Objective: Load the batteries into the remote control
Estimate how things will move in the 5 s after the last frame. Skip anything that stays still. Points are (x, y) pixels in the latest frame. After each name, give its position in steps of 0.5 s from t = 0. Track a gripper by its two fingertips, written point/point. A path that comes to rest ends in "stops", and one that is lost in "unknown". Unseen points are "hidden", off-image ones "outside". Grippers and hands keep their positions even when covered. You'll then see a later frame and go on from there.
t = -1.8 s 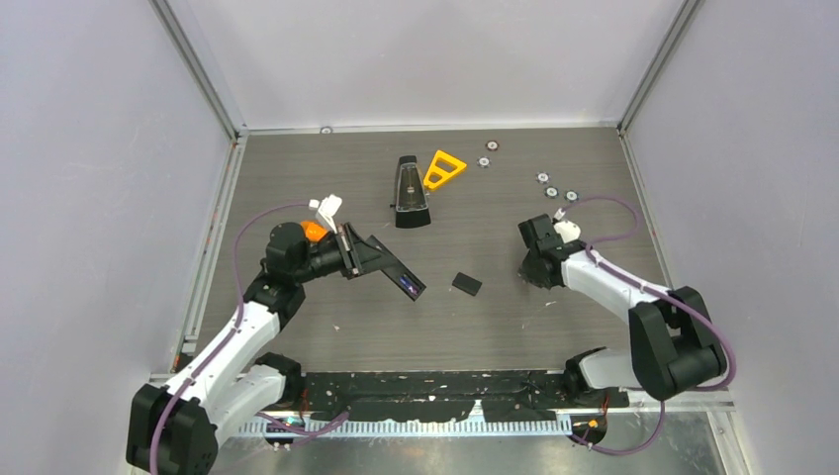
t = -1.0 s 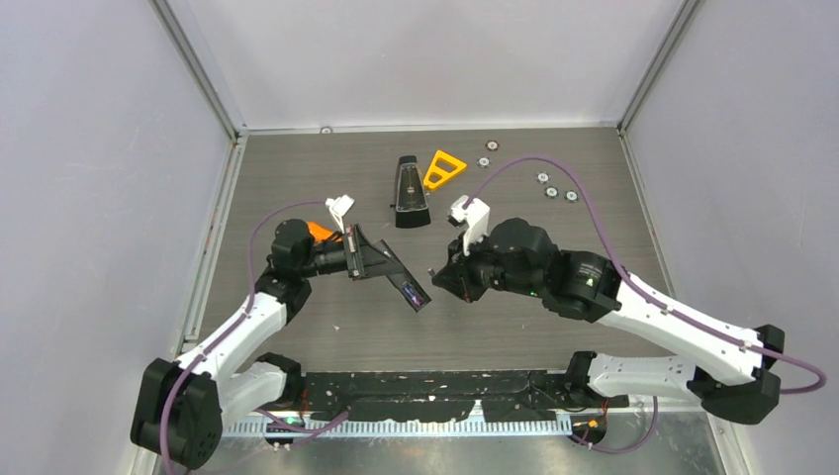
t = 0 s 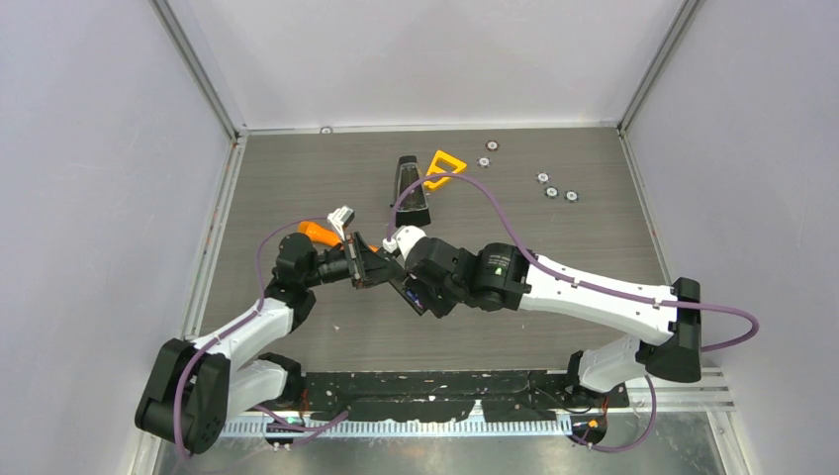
black remote control: (400, 282) (400, 281) (400, 281) (401, 281) (400, 268) (394, 260) stops
small battery: (414, 297) (414, 297) (414, 297) hidden (417, 281) (412, 271) stops
robot's left gripper: (403, 271)/(403, 269) (403, 270)/(404, 268) (404, 270)/(404, 268) (404, 269)/(404, 267) (399, 258)/(398, 255) (391, 244)/(388, 241) stops
robot's right gripper: (426, 302)/(428, 299) (426, 300)/(429, 297) (423, 301)/(430, 293) (413, 298)/(431, 283) (419, 271)/(452, 259) (419, 263)/(444, 260) (418, 259)/(437, 258) (413, 260)/(433, 260) (405, 254)/(429, 254) (411, 263)/(425, 263) (410, 263)/(426, 263)

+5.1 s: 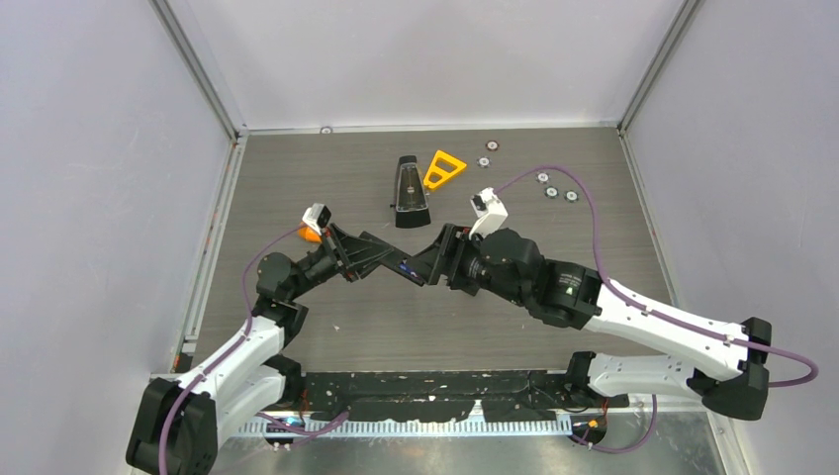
black remote control: (392, 258) (392, 256) (389, 255) (388, 252) (388, 252) (392, 257) (389, 268) (382, 275) stops
small battery: (410, 270) (410, 266) (409, 266) (408, 263) (408, 264) (411, 269) (407, 280) (399, 287) stops
robot's left gripper: (392, 248)/(390, 245) (391, 245)/(389, 241) (390, 244)/(388, 241) (389, 242)/(387, 239) (389, 242)/(387, 239) (391, 245)/(389, 243) (384, 261)/(385, 259) stops
robot's right gripper: (408, 262)/(432, 262) (421, 264)/(436, 268) (418, 265)/(424, 269) (415, 262)/(419, 265) (411, 261)/(414, 264) (413, 257)/(428, 267) (455, 258)/(484, 259) (463, 290)/(489, 271) (465, 304)/(482, 283) (469, 300)/(486, 279) (466, 297)/(481, 281)

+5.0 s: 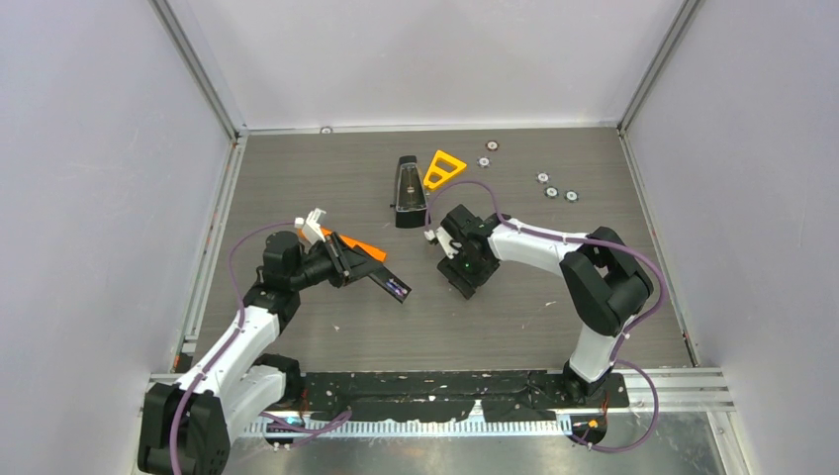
black battery cover: (467, 283) (461, 282) (446, 278) (419, 284) (401, 294) (399, 295) hidden hidden hidden hidden (395, 301)
robot's right gripper: (466, 297)/(481, 281) (460, 292)/(473, 282) (447, 286)/(460, 274) (419, 301)/(429, 284) (404, 305)/(416, 288) (405, 305)/(417, 288) (406, 302)/(419, 286) (405, 302)/(418, 286) (404, 300)/(417, 284) (402, 299)/(418, 282) (396, 298)/(413, 281)

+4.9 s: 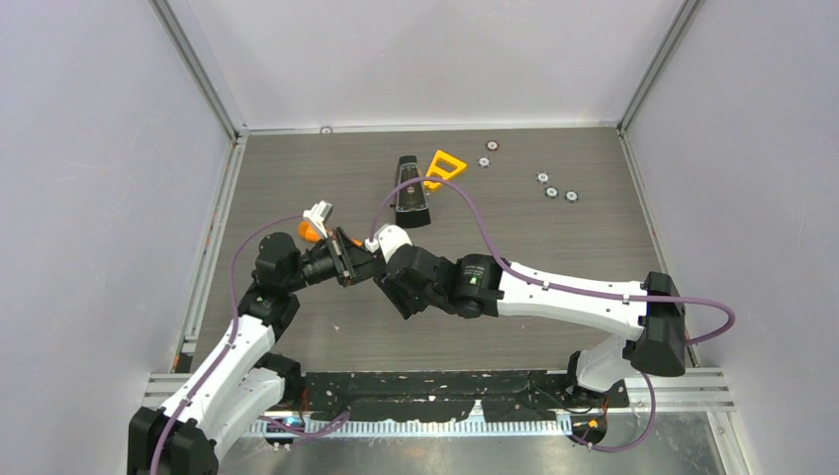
black remote control: (381, 281) (380, 282) (389, 272) (390, 263) (386, 260) (383, 256) (380, 252) (374, 247) (377, 258) (386, 274) (387, 296)
black battery cover: (396, 300) (393, 303) (406, 289) (410, 278) (407, 271) (405, 265) (402, 259) (396, 252) (398, 266) (405, 291) (399, 318)
robot's left gripper: (391, 264)/(392, 262) (392, 264)/(393, 262) (393, 262)/(393, 259) (388, 251)/(387, 248) (383, 248)/(382, 245) (377, 245)/(375, 241) (375, 241)/(372, 237) (369, 239)/(367, 235) (374, 247)/(372, 244) (383, 262)/(383, 260) (390, 285)/(390, 287)
robot's right gripper: (396, 298)/(412, 281) (388, 299)/(415, 273) (401, 273)/(436, 257) (406, 269)/(434, 272) (395, 264)/(409, 270) (387, 257)/(393, 261) (381, 253)/(385, 256) (374, 249)/(379, 252) (379, 261)/(394, 268) (419, 274)/(437, 264) (409, 324)/(420, 295)

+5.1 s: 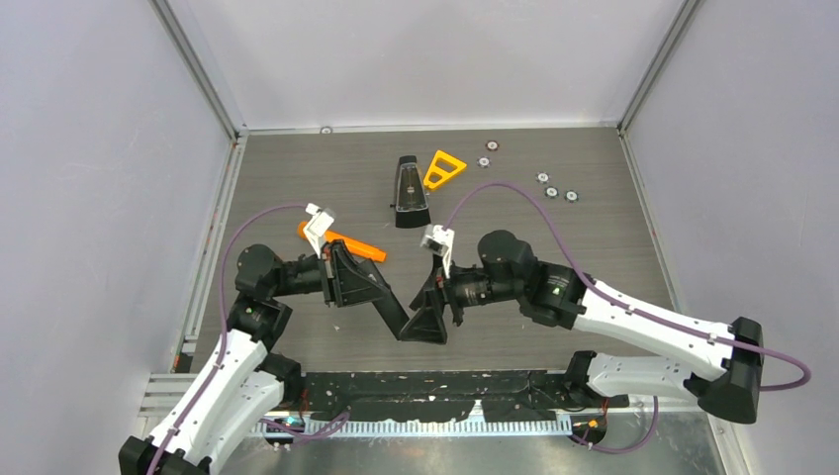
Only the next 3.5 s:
black remote control: (387, 299) (395, 288) (404, 277) (435, 256) hidden (511, 250) stops
robot's left gripper: (390, 288)/(390, 290) (390, 290)/(389, 293) (391, 279)/(390, 294) (350, 272)/(376, 266) (328, 280)/(359, 270) (324, 282)/(356, 271) (315, 281)/(350, 271) (285, 271)/(324, 265)
robot's right gripper: (401, 335)/(410, 306) (391, 324)/(397, 309) (388, 313)/(390, 309) (458, 261)/(463, 260) (528, 258)/(533, 257) (515, 259)/(521, 258) (489, 262)/(517, 258) (530, 225)/(571, 233)

